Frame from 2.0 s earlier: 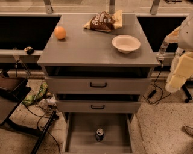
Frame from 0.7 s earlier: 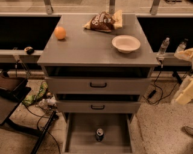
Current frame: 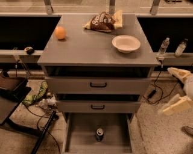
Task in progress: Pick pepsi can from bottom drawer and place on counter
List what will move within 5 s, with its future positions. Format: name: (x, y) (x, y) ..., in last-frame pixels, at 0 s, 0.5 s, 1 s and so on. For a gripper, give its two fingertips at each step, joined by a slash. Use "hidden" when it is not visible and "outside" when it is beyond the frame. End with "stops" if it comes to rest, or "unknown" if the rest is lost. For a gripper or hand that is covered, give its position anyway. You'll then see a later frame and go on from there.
robot gripper: (159, 112)/(168, 69) (155, 114)/(164, 70) (145, 126)/(155, 85) (135, 138)/(145, 101) (131, 141)/(140, 107) (126, 144)/(135, 112) (120, 144)/(128, 115) (114, 147)/(121, 119) (107, 148)/(115, 122) (101, 146)/(109, 121) (98, 146)/(105, 122)

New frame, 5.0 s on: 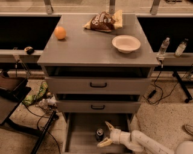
blue pepsi can: (100, 135) (100, 135) (99, 136) (98, 136) (98, 136) (103, 137) (107, 138) (114, 123) (117, 116) (118, 107) (119, 84)
robot gripper: (98, 146)/(105, 122) (97, 147)/(104, 123) (95, 144)/(101, 127) (94, 140)/(98, 130) (93, 138)/(97, 128) (99, 140)/(103, 129) (104, 141)/(106, 129) (111, 126)/(113, 114) (113, 119)/(115, 106) (113, 109)/(115, 96) (112, 86)/(116, 73)

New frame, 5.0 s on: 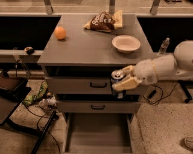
blue pepsi can: (119, 84) (117, 61) (112, 44) (100, 39) (89, 39) (85, 41) (81, 43) stops
robot gripper: (112, 86)/(116, 73) (110, 62)/(115, 48) (104, 44)/(110, 31) (93, 38)/(99, 27) (83, 38)/(88, 28) (79, 40)/(84, 30) (75, 42)/(80, 32) (75, 44)/(81, 31) (77, 47)/(84, 28) (80, 47)/(90, 22) (89, 41)/(100, 13)

